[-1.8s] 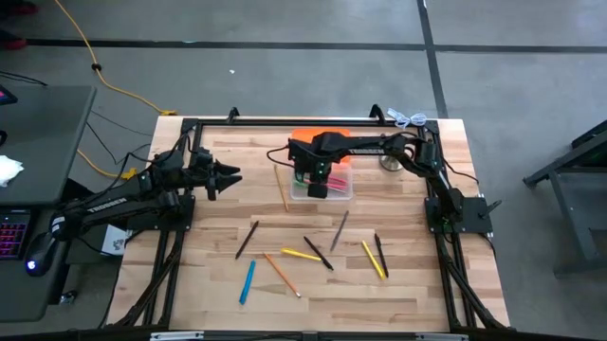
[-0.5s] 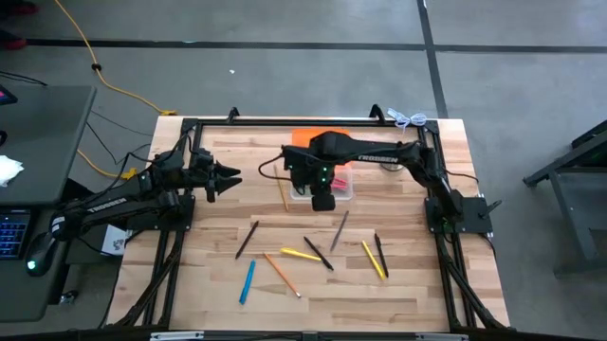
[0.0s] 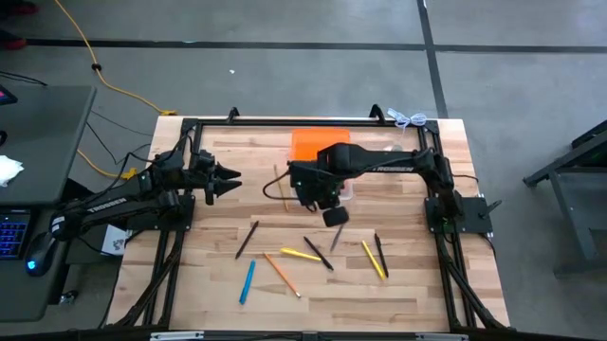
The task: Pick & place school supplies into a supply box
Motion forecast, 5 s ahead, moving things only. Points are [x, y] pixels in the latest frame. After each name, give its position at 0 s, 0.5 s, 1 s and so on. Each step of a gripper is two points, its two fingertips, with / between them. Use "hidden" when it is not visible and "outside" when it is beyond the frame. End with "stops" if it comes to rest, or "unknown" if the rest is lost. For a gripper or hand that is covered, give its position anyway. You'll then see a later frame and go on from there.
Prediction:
robot's left gripper: [241, 175]/[242, 183] [242, 180]/[242, 190] [243, 189]/[242, 200] stops
robot's right gripper: [323, 206]/[321, 202] [325, 217]/[323, 213] [327, 226]/[325, 222] [341, 235]/[339, 231] [341, 235]/[339, 232] [340, 236]/[338, 233] [342, 234]/[340, 232] [340, 234]/[338, 232] [339, 234]/[338, 233] [338, 230]/[337, 230] [333, 227]/[333, 227]

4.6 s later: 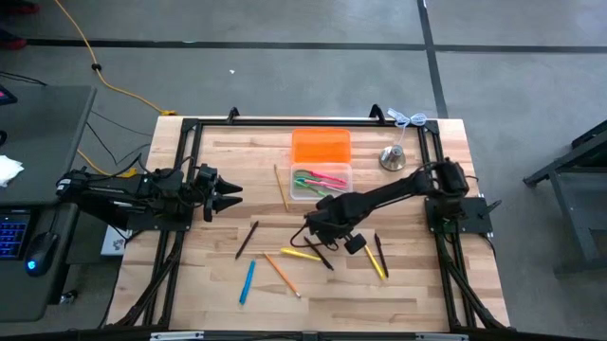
grey pen: hidden hidden hidden [321, 210] [320, 214] [318, 218] [316, 219] [311, 218] [305, 202] [311, 188] [317, 186]
robot's right gripper: [337, 230]/[337, 229] [331, 226]/[331, 226] [322, 211]/[322, 211] [320, 212]/[320, 212] [321, 215]/[320, 215] [320, 219]/[320, 218] [326, 224]/[325, 224] [310, 218]/[310, 218] [300, 203]/[300, 203] [306, 187]/[306, 187] [314, 172]/[314, 172]

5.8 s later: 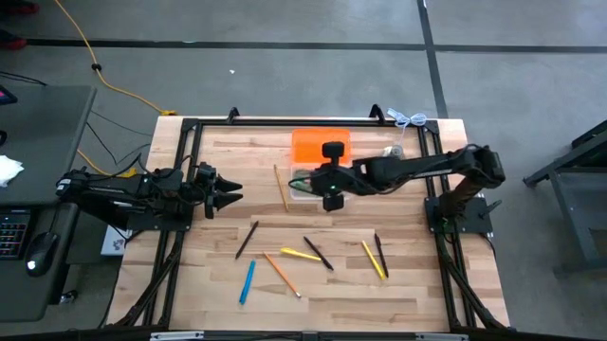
robot's right gripper: [316, 172]/[316, 171] [316, 176]/[316, 176] [318, 177]/[318, 177] [320, 186]/[320, 186] [321, 184]/[321, 184] [322, 183]/[322, 183] [321, 187]/[321, 186] [321, 188]/[321, 184] [319, 179]/[319, 175] [321, 186]/[321, 181] [341, 201]/[341, 197]

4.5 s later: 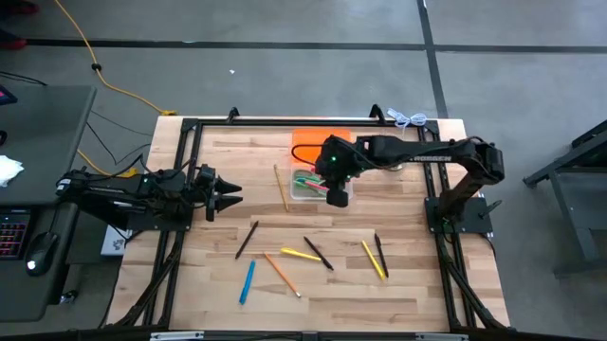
robot's right gripper: [321, 186]/[321, 181] [341, 201]/[341, 197] [354, 215]/[354, 210] [367, 211]/[368, 206] [382, 217]/[384, 212] [389, 231]/[391, 227] [377, 257]/[377, 253] [375, 262]/[375, 258] [362, 262]/[363, 258] [364, 254]/[365, 250] [368, 256]/[370, 252]

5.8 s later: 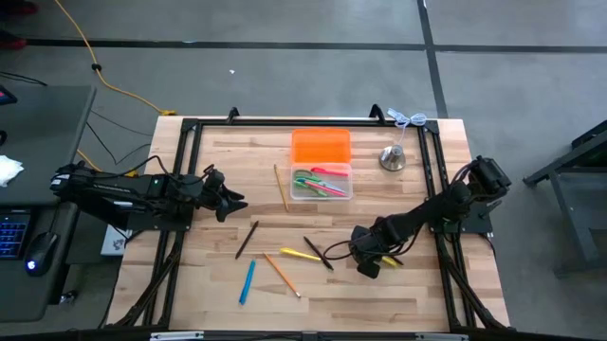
yellow pen: [379, 255] [377, 255] [357, 249] [328, 233] [309, 217] [303, 200] [300, 192] stops
robot's left gripper: [244, 197]/[248, 204] [244, 197]/[248, 204] [245, 197]/[248, 204] [249, 199]/[250, 206] [252, 194]/[250, 202] [265, 194]/[262, 202] [284, 191]/[283, 201] [297, 193]/[298, 203] [300, 189]/[300, 198] stops
robot's right gripper: [368, 255]/[368, 253] [367, 256]/[367, 256] [349, 247]/[349, 247] [322, 233]/[322, 233] [303, 211]/[303, 211] [298, 189]/[298, 189] [298, 184]/[298, 184] [298, 185]/[298, 185] [298, 188]/[298, 187] stops

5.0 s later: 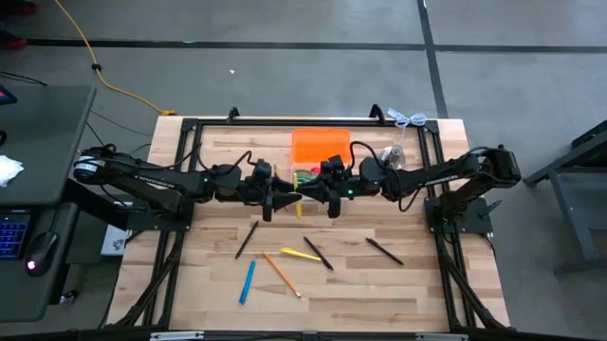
yellow pen: [297, 195] [297, 195] [297, 195] [293, 199] [289, 203] [280, 196] [274, 188] [273, 180] [275, 165] [301, 155] [323, 152]
robot's left gripper: [301, 187]/[302, 196] [301, 193]/[301, 194] [301, 193]/[301, 195] [300, 198]/[300, 200] [294, 202]/[294, 204] [281, 192]/[281, 194] [277, 186]/[277, 188] [277, 178]/[278, 180] [279, 163]/[280, 164] [306, 153]/[307, 155] [327, 150]/[328, 152]
robot's right gripper: [296, 190]/[296, 190] [296, 190]/[296, 189] [296, 190]/[296, 189] [296, 191]/[296, 190] [297, 185]/[297, 183] [305, 192]/[305, 191] [335, 216]/[335, 214] [366, 210]/[367, 208] [378, 214]/[380, 212] stops

